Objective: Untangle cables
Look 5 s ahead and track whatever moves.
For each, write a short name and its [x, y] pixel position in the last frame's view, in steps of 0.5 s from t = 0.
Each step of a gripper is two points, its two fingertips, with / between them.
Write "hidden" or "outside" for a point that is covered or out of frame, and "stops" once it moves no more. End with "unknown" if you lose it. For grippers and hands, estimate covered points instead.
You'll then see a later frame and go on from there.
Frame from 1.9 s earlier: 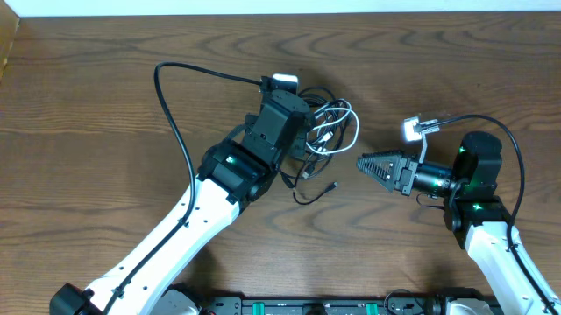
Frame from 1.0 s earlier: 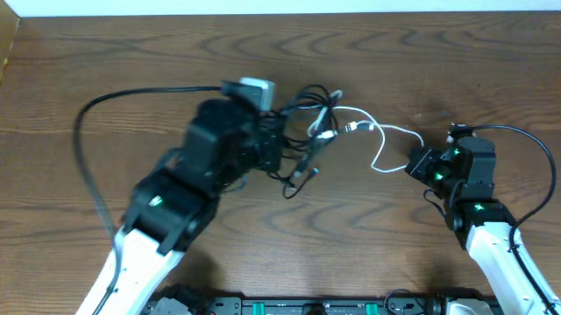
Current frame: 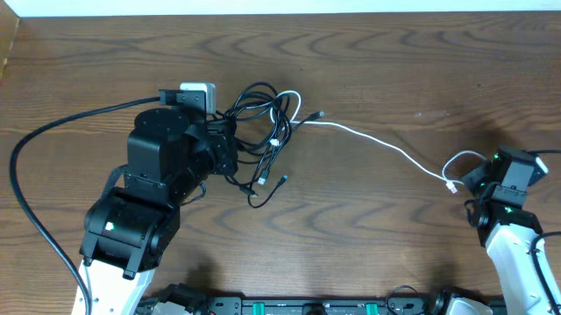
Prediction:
white cable: [362, 139] [314, 152] [306, 164] [316, 170] [319, 171] [320, 168] [320, 170] [316, 168] [315, 167] stops
black cable bundle: [259, 136] [283, 154] [308, 160] [323, 161] [327, 163] [326, 163] [325, 163] [322, 161] stops
robot's left gripper: [228, 123]/[231, 123] [258, 142]/[261, 142] [286, 130]/[288, 130] [308, 135]/[310, 136] [315, 140]/[317, 140] [316, 141]/[318, 141] [316, 141]/[318, 141] [312, 138]/[314, 139] stops
robot's right gripper: [491, 174]/[493, 176] [486, 145]/[497, 158] [397, 152]/[400, 155] [359, 162]/[362, 162] [339, 155]/[345, 156] [346, 151]/[354, 154] [343, 151]/[349, 154] [340, 151]/[344, 153] [331, 155]/[337, 158] [336, 152]/[341, 155] [336, 153]/[340, 155]

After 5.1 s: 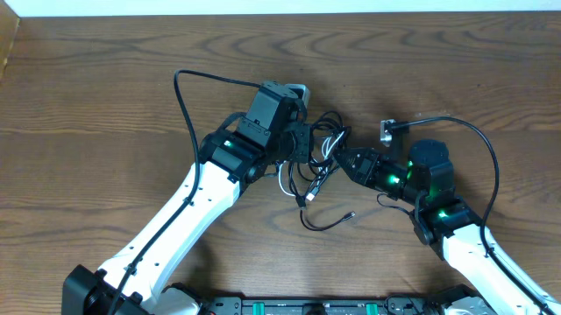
white cable: [312, 165] [313, 169] [316, 171] [317, 172] [318, 169] [331, 169] [351, 171] [340, 162] [346, 159] [356, 160] [365, 162]
black cable bundle: [319, 159] [321, 161] [324, 164] [326, 166] [326, 166] [341, 173] [365, 183] [355, 168] [357, 158] [362, 159] [368, 160]
robot's left gripper: [307, 136]/[309, 136] [308, 137]/[311, 137] [316, 143]/[319, 143] [318, 143]/[320, 144] [322, 146]/[324, 146] [313, 140]/[315, 141] [277, 121]/[279, 121] [284, 125]/[289, 125] [286, 128]/[309, 130] [312, 128]/[335, 151] [332, 128]/[349, 153]
robot's right gripper: [335, 152]/[339, 155] [334, 150]/[340, 153] [334, 151]/[341, 154] [339, 152]/[346, 156] [340, 150]/[346, 153] [348, 161]/[348, 161] [397, 170]/[397, 170] [370, 141]/[370, 141] [374, 118]/[374, 118] [389, 117]/[389, 117] [391, 122]/[391, 122]

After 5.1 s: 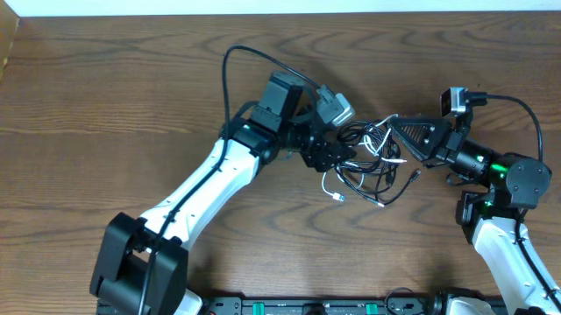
white cable: [367, 162] [362, 163] [328, 150] [315, 126] [321, 128] [333, 136] [337, 139] [334, 133] [341, 131] [346, 135] [344, 136]
black cable bundle: [369, 160] [366, 166] [339, 147] [324, 127] [333, 132] [347, 145] [350, 149] [338, 146] [343, 141] [351, 146] [351, 148]
robot's left gripper: [338, 128]/[354, 154] [357, 149]/[358, 151] [285, 125]/[286, 126] [294, 117]/[296, 118] [324, 134]/[325, 134] [335, 142]/[337, 143] [337, 144]/[338, 144] [302, 140]/[304, 140] [324, 137]/[325, 137] [331, 141]/[332, 141] [333, 143]/[334, 143]
robot's right gripper: [391, 123]/[391, 123] [391, 123]/[391, 123] [430, 107]/[430, 107] [402, 118]/[403, 120] [349, 136]/[354, 133] [352, 135]/[359, 133] [356, 132]/[356, 132] [459, 101]/[459, 101] [415, 130]/[414, 132] [363, 143]/[369, 141] [362, 140]/[372, 139]

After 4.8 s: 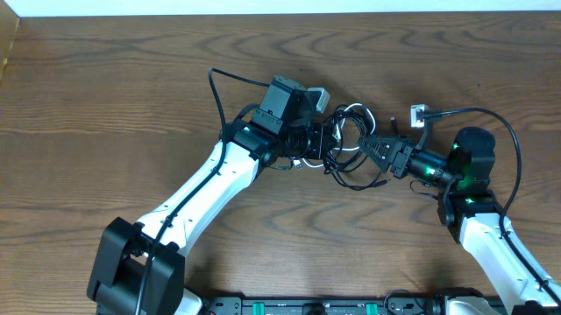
white cable: [344, 136] [345, 136] [343, 135] [342, 141] [392, 127] [425, 129] [444, 126] [456, 100] [456, 104] [367, 119] [301, 135]
black cable bundle: [351, 148] [352, 148] [346, 142] [342, 136] [316, 136] [289, 118] [273, 114] [273, 114] [273, 114] [273, 114] [279, 114]
robot's left gripper: [332, 143]/[334, 143] [332, 142]/[334, 143] [337, 146]/[339, 147] [318, 133]/[319, 133] [285, 133]/[287, 133] [250, 117]/[252, 117] [235, 113]/[237, 112] [243, 116]/[245, 116] stops
robot's right gripper: [360, 140]/[369, 138] [365, 139]/[373, 140] [371, 136]/[371, 136] [369, 121]/[369, 121] [462, 99]/[462, 99] [515, 128]/[515, 128] outside outside outside outside outside

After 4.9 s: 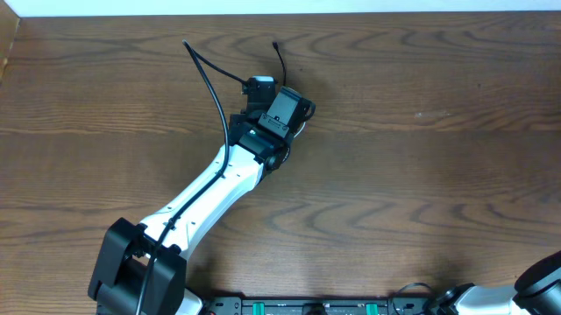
white cable: [296, 131] [318, 151] [336, 166] [335, 165] [333, 160] [332, 157] [333, 159] stops
black cable bundle: [273, 114] [300, 116] [321, 118] [318, 117] [306, 111] [302, 109] [310, 114] [316, 117] stops
robot's left gripper: [244, 116]/[246, 116] [291, 121]/[292, 121] [303, 122]/[305, 122] [303, 122]/[305, 123] [284, 116]/[286, 116] [274, 112]/[276, 112] [293, 120]/[295, 120] stops
robot's right gripper: outside [470, 87]/[489, 104] [376, 116]/[389, 129] [347, 129]/[350, 135] [392, 147]/[392, 147] [422, 133]/[428, 143] [335, 123]/[344, 134] [329, 121]/[336, 132] [331, 121]/[336, 131] [328, 121]/[332, 130] [322, 119]/[324, 124]

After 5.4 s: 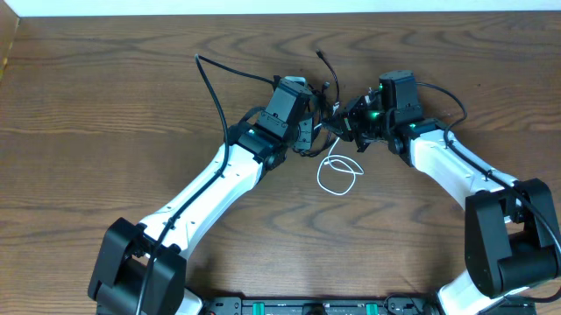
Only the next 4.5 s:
white cable: [338, 158] [346, 145] [353, 131] [355, 126] [353, 128] [352, 126] [384, 137] [445, 147] [499, 150] hidden
robot's right gripper: [325, 121]/[325, 121] [350, 97]/[350, 97] [408, 87]/[408, 87] [345, 118]/[356, 127] [327, 104]/[334, 111] [321, 101]/[321, 101] [418, 81]/[418, 81] [462, 127]/[462, 127] outside outside

